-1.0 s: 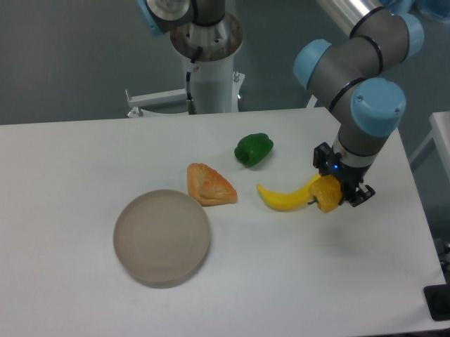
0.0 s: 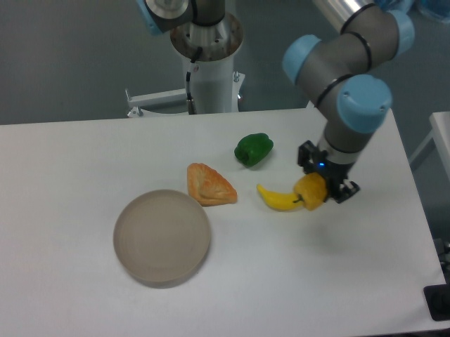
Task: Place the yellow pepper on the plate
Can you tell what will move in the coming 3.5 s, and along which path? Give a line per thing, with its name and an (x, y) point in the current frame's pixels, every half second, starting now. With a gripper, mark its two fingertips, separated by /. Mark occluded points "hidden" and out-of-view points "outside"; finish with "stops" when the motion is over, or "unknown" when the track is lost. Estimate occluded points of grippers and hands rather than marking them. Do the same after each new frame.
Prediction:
yellow pepper: (312, 191) (229, 196) (178, 208) (165, 229) stops
gripper: (322, 195)/(317, 189) (231, 190)/(226, 184) (178, 207)/(171, 198) (175, 237)/(153, 209) (202, 241)/(176, 214) (284, 240)/(255, 212) (329, 209)/(303, 178) (338, 209)/(310, 179)

